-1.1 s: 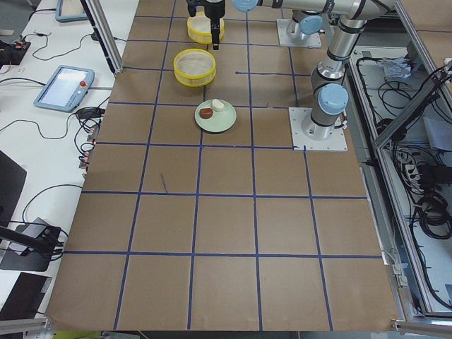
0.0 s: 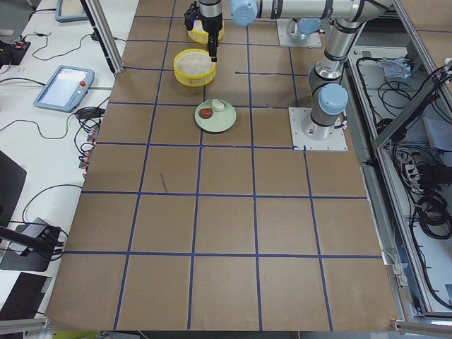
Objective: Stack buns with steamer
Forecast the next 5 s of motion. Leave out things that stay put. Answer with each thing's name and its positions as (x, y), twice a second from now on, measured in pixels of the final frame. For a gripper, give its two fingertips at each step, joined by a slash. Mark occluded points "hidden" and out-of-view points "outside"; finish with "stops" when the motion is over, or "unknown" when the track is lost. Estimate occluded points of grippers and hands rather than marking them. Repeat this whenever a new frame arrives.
white bun: (218, 105) (218, 105) (218, 105) (218, 105) (218, 106) (218, 106) (215, 105) (212, 104) (202, 91) (191, 76) (183, 66)
yellow steamer basket: (206, 28) (206, 28) (206, 28) (206, 28) (206, 28) (205, 27) (204, 23) (202, 19) (200, 17) (198, 16) (196, 16)
right gripper: (214, 62)/(213, 59) (212, 80)/(211, 76) (211, 97)/(208, 94) (211, 107)/(208, 104) (214, 107)/(211, 103) (216, 107)/(213, 103) (213, 105)/(210, 102) (210, 103)/(207, 100) (200, 89)/(199, 86) (189, 72)/(190, 70) (184, 66)/(186, 63)

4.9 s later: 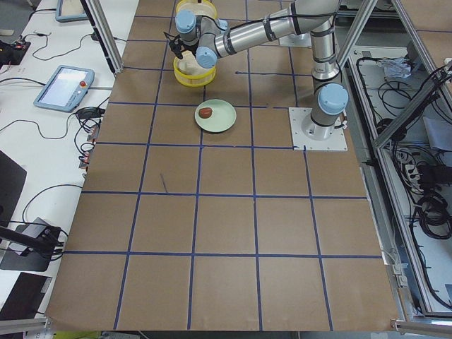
brown bun: (206, 113) (206, 113) (206, 113) (205, 110) (200, 92) (196, 74) (193, 61) hidden hidden hidden (194, 63)
yellow steamer basket: (196, 15) (194, 20) (192, 30) (190, 49) (191, 52) (193, 54) stops
right gripper: (182, 61)/(184, 58) (189, 78)/(188, 75) (195, 97)/(195, 93) (200, 114)/(206, 108) (197, 95)/(203, 91) (193, 76)/(199, 75) (190, 61)/(196, 62) (189, 57)/(196, 57) (194, 59)/(198, 58) (200, 62)/(202, 59) (206, 65)/(205, 61)
left gripper: (200, 3)/(200, 1) (199, 8)/(199, 5) (199, 17)/(199, 15) (200, 36)/(200, 34) (200, 39)/(200, 36) (201, 42)/(201, 39) (201, 44)/(201, 41) (201, 43)/(201, 40) outside outside outside

